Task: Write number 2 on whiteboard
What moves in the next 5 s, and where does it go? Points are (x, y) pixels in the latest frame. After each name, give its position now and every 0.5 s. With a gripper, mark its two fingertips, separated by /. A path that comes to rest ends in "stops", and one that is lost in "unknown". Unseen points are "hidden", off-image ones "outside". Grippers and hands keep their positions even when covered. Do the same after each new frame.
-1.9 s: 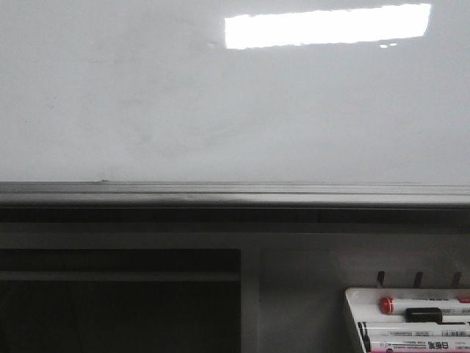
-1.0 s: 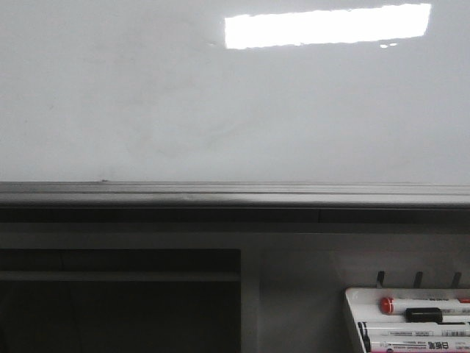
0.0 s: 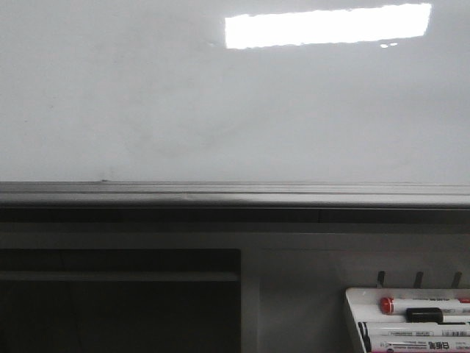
left gripper: outside outside outside outside outside outside outside (110, 85)/(103, 53) (111, 91)/(107, 62) (111, 94)/(110, 68) (109, 98)/(106, 63)
right gripper: outside outside outside outside outside outside outside (367, 29)/(358, 32) (296, 12)/(287, 13) (234, 5)/(225, 1) (213, 14)/(206, 2)

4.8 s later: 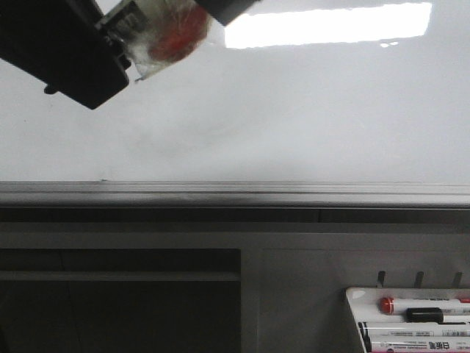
black whiteboard marker with taped red piece: (145, 12) (146, 12) (147, 12) (385, 20) hidden hidden (265, 22) (283, 63) (250, 4) hidden hidden
left gripper: (111, 94)/(110, 68) (106, 105)/(101, 55) (104, 111)/(95, 48) outside outside outside outside outside outside outside outside
right gripper: (213, 13)/(206, 1) (214, 14)/(206, 2) (214, 15)/(206, 2) (424, 21)/(435, 22) outside outside (294, 18)/(293, 16) (300, 54)/(317, 57) outside outside outside

